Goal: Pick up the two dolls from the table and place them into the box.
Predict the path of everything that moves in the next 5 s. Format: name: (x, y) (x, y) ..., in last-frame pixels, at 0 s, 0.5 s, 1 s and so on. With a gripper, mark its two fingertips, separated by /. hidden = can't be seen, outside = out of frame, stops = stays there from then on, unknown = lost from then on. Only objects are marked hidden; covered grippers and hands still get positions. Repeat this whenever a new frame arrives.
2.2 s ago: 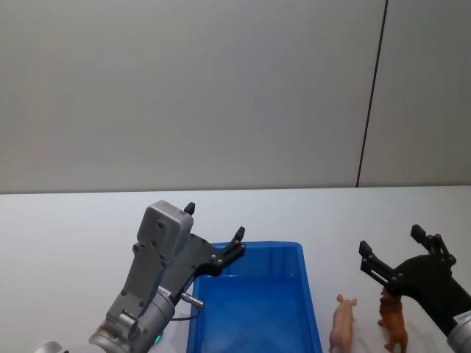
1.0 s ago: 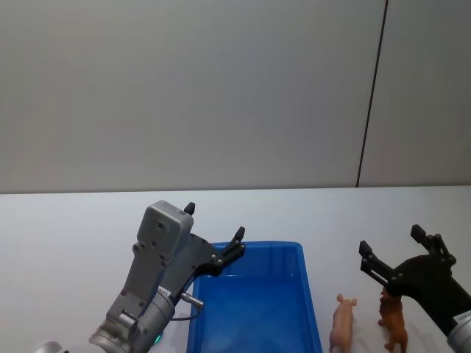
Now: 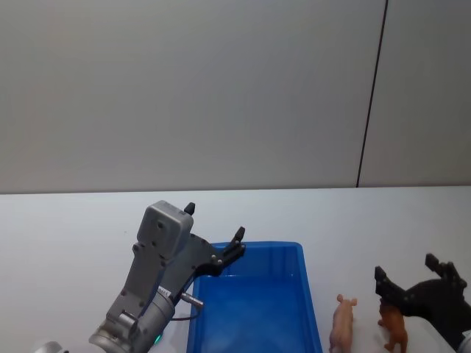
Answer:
brown toy lion: (393, 320) (393, 320) (393, 320) (389, 314) (369, 295) (338, 268) (286, 276) (236, 310) stops
right gripper: (378, 268)/(430, 256) (374, 298)/(424, 287) (374, 320)/(415, 312) (380, 324)/(406, 320) (365, 308)/(384, 303) (335, 284)/(353, 277) (297, 272)/(319, 260) (267, 274)/(301, 256) (278, 272)/(321, 251) (306, 272)/(352, 254) (321, 294)/(368, 278)

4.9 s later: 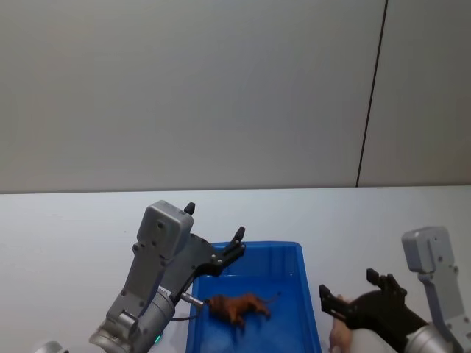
pink toy pig: (342, 326) (342, 326) (342, 326) (342, 326) (342, 326) (342, 326) (344, 325) (347, 325) (350, 324) (345, 324) (335, 318)
right gripper: (322, 288)/(369, 271) (317, 320)/(364, 302) (319, 350)/(364, 330) (330, 346)/(378, 326) (327, 342)/(374, 321) (318, 339)/(364, 319) (320, 336)/(364, 318) (329, 332)/(370, 317) (338, 327)/(376, 316) (336, 327)/(364, 318) (328, 322)/(348, 315)

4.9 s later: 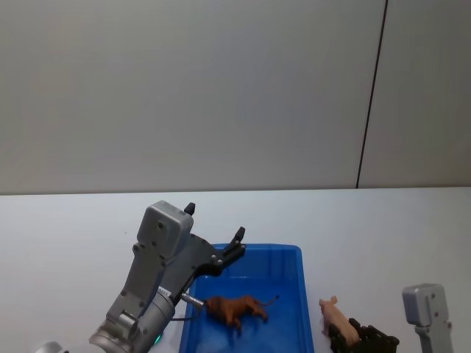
pink toy pig: (339, 324) (321, 294) (303, 265) (282, 272) (270, 332) (268, 344) stops
left gripper: (192, 204)/(242, 229) (192, 204)/(242, 229) (192, 204)/(242, 229) (192, 204)/(242, 229) (192, 204)/(242, 229) (192, 204)/(242, 229) (192, 204)/(242, 229) (182, 209)/(232, 232) (157, 222)/(208, 243) (135, 240)/(187, 260) (127, 260)/(178, 278)
right gripper: (332, 327)/(352, 321) (314, 299)/(334, 290) (297, 271)/(317, 260) (274, 261)/(299, 247) (262, 262)/(302, 242) (287, 254)/(333, 237) (322, 252)/(372, 238) (338, 252)/(390, 240) (343, 253)/(396, 241) stops

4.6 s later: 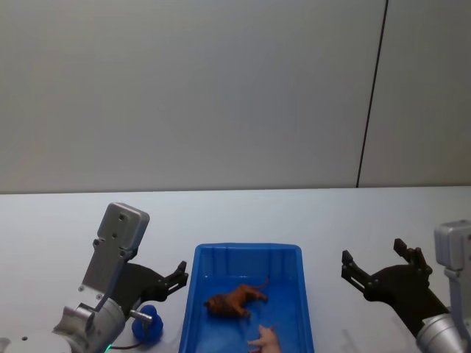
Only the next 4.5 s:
blue toy duck: (148, 325) (148, 325) (148, 325) (148, 325) (148, 324) (151, 313) (160, 272) (179, 278) (205, 315) (226, 344)
left gripper: (131, 244)/(183, 263) (126, 264)/(176, 282) (121, 285)/(169, 301) (131, 294)/(169, 307) (142, 301)/(163, 309) (148, 292)/(162, 297) (158, 254)/(169, 258) (176, 231)/(193, 240) (200, 218)/(228, 234) (219, 208)/(257, 230)

